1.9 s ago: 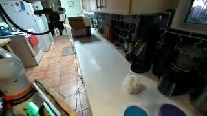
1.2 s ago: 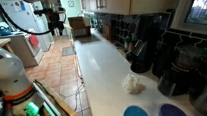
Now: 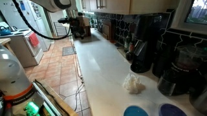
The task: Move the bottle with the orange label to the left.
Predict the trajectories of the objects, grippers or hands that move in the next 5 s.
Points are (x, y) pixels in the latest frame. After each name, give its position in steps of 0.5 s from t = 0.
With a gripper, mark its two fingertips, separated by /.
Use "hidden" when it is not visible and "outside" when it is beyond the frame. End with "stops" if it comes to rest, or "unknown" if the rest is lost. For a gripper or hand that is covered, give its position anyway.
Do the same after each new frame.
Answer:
gripper: (83, 40)/(77, 39) (97, 48)/(92, 46) (104, 51)/(101, 47) (105, 51)/(102, 46) (114, 48)/(111, 45) (122, 50)/(119, 47) (128, 50)/(124, 47) (131, 49)/(128, 46) (133, 49)/(131, 47) (134, 49)/(132, 48) (134, 49)/(132, 48)

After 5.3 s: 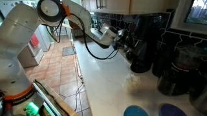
bottle with orange label: (130, 51) (128, 50) (125, 50) (118, 48) (110, 43) (102, 40) (96, 38) (94, 38) (92, 38) (90, 39) (90, 41)
gripper: (134, 48)/(132, 47) (133, 48)/(131, 47) (129, 48)/(127, 47) (122, 44)/(120, 43) (113, 40)/(111, 39) (105, 36)/(103, 35) (98, 34)/(96, 34) (95, 34)/(93, 34) (95, 34)/(93, 34) (90, 35)/(88, 35) (91, 36)/(89, 36)

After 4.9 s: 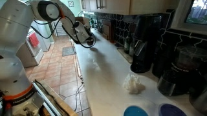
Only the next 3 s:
gripper: (91, 36)/(89, 36) (92, 38)/(89, 38) (91, 39)/(89, 39) (92, 38)/(88, 38) (92, 38)/(85, 39) (97, 39)/(91, 40) (98, 40)/(91, 40)

